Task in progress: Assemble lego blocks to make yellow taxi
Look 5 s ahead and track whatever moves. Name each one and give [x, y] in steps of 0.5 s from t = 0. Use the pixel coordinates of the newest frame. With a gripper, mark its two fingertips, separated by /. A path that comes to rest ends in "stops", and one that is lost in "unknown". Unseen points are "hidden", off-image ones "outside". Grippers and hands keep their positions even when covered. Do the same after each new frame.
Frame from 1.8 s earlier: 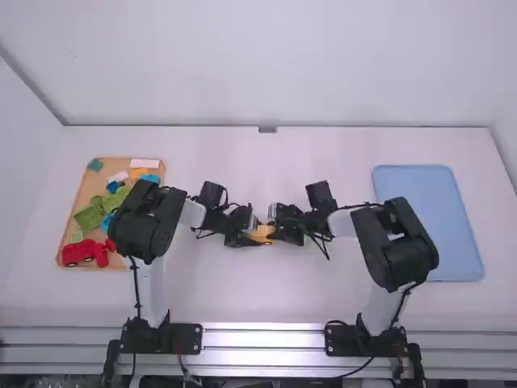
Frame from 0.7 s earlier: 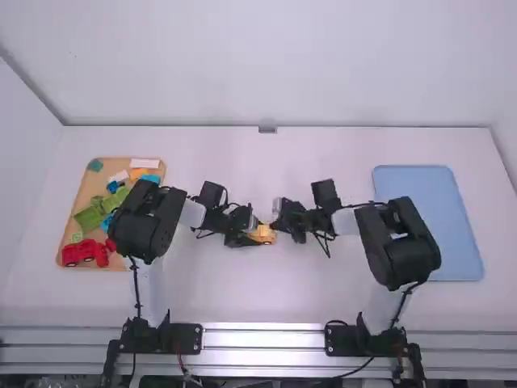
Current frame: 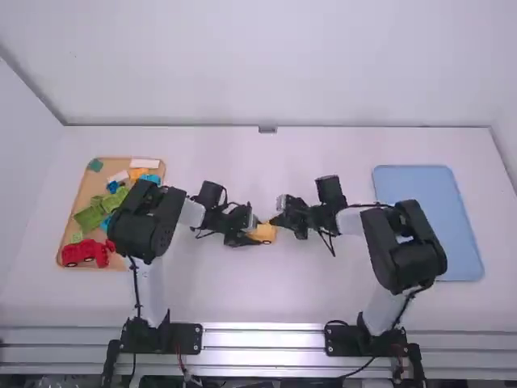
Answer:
robot's left gripper: [262, 226]/[260, 243] [262, 226]/[261, 243] [262, 226]/[260, 243] [262, 226]/[260, 243] [262, 226]/[260, 243] [263, 227]/[261, 244] [263, 227]/[261, 244] [264, 219]/[263, 237] [263, 213]/[263, 242] [231, 182]/[240, 209] [166, 162]/[189, 170]
robot's right gripper: [269, 222]/[269, 222] [268, 242]/[268, 242] [268, 231]/[268, 231] [260, 229]/[260, 229] [260, 227]/[260, 227] [262, 229]/[262, 229] [262, 229]/[262, 229] [276, 207]/[280, 188] [275, 212]/[282, 183] [261, 201]/[268, 170] [237, 200]/[242, 168]

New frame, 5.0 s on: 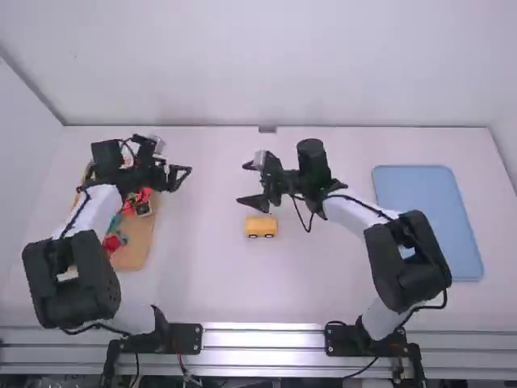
robot's left gripper: [166, 162]/[189, 170] [114, 186]/[138, 172] [86, 178]/[114, 160] [79, 188]/[107, 165] [86, 177]/[118, 158] [87, 154]/[120, 140] [96, 152]/[128, 144] [115, 162]/[143, 158] [116, 165]/[139, 175] [125, 165]/[134, 181] [133, 175]/[138, 185]
robot's right gripper: [237, 200]/[242, 168] [218, 191]/[226, 159] [205, 182]/[209, 148] [192, 191]/[191, 155] [192, 191]/[191, 155] [189, 193]/[189, 157] [184, 194]/[185, 158] [183, 190]/[188, 155] [184, 193]/[189, 159] stops

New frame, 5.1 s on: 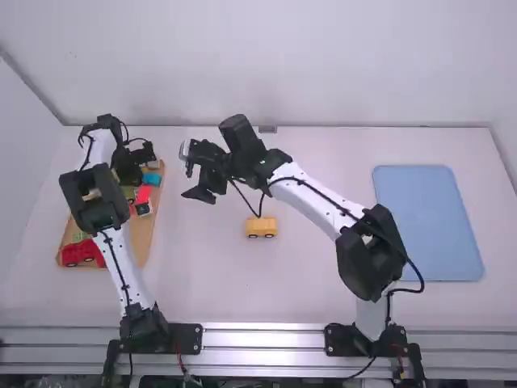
yellow lego roof block: [139, 172] [139, 169] [134, 166] [129, 163] [179, 185] [230, 213] [227, 219] [224, 225] [222, 230] stops
robot's left gripper: [134, 174]/[139, 184] [136, 173]/[140, 180] [132, 174]/[137, 179] [121, 159]/[127, 163] [177, 183]/[180, 191] [228, 208]/[228, 216] [222, 222]/[222, 230] [221, 219]/[218, 246] [229, 184]/[225, 213] [215, 200]/[218, 229] [218, 212]/[223, 236]
robot's right gripper: [184, 194]/[189, 159] [184, 194]/[190, 160] [184, 194]/[190, 160] [188, 190]/[195, 157] [208, 184]/[219, 155] [241, 173]/[266, 146] [272, 173]/[302, 154] [271, 171]/[301, 152] [271, 175]/[300, 156] [275, 180]/[302, 158] [272, 186]/[292, 160]

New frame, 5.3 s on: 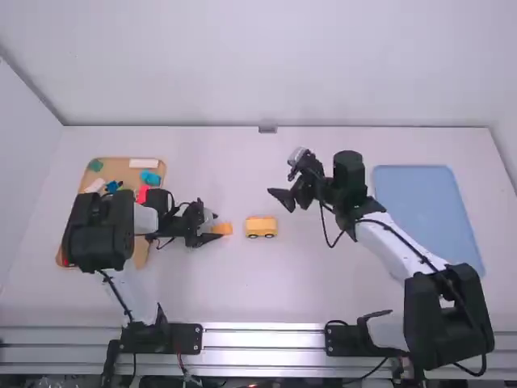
yellow lego roof block: [222, 230] [223, 228] [228, 225] [245, 219] [255, 218] [255, 223] [258, 221] stops
robot's left gripper: [219, 217]/[222, 235] [221, 225]/[222, 233] [226, 219]/[226, 227] [247, 219]/[245, 228] [254, 217]/[254, 225] [254, 220]/[254, 229] [256, 216]/[257, 224] [256, 217]/[257, 225] [257, 219]/[258, 228] stops
robot's right gripper: [269, 189]/[287, 162] [268, 190]/[286, 163] [280, 202]/[297, 176] [273, 233]/[275, 203] [262, 242]/[263, 211] [262, 242]/[265, 213] [262, 237]/[262, 211] [262, 233]/[261, 216] stops

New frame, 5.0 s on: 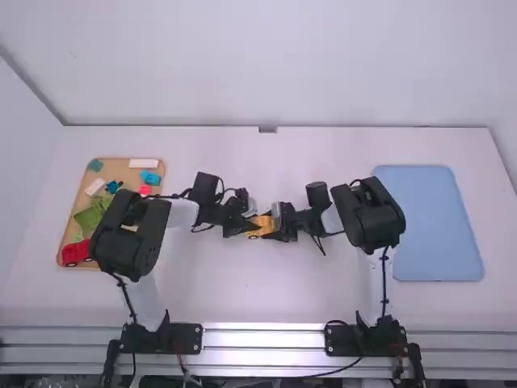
yellow lego taxi body: [261, 228] [261, 228] [262, 227] [261, 226] [265, 218] [282, 202] [317, 188] [402, 190] [410, 212] [414, 220] [414, 220]
yellow lego roof block: [259, 221] [260, 222] [261, 222] [260, 220] [266, 212] [283, 195] [318, 181] [401, 179] hidden [420, 217] [420, 217]
robot's left gripper: [259, 220]/[259, 228] [258, 222]/[259, 230] [260, 221]/[260, 229] [259, 216]/[260, 226] [256, 212]/[258, 225] [226, 190]/[234, 217] [219, 189]/[233, 211] [217, 188]/[233, 209] [214, 191]/[232, 208] [219, 168]/[243, 189] [207, 158]/[234, 182]
robot's right gripper: [261, 234]/[260, 218] [261, 234]/[261, 217] [262, 233]/[262, 216] [262, 231]/[261, 215] [259, 230]/[259, 214] [260, 222]/[261, 205] [312, 192]/[321, 183] [404, 189]/[424, 192] [402, 205]/[434, 216] [382, 192]/[419, 196] [337, 186]/[376, 178]

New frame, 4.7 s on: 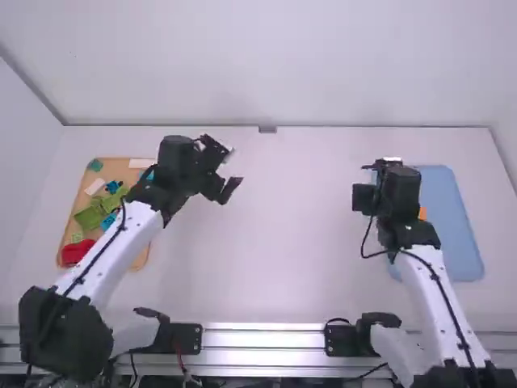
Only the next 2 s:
robot's left gripper: [214, 159]/[240, 180] [195, 155]/[222, 175] [152, 162]/[176, 167] [160, 201]/[170, 201] [170, 223]/[170, 223]
robot's right gripper: [361, 187]/[400, 186] [345, 184]/[381, 180] [367, 192]/[391, 193] [365, 222]/[374, 222] [371, 222]/[372, 222]

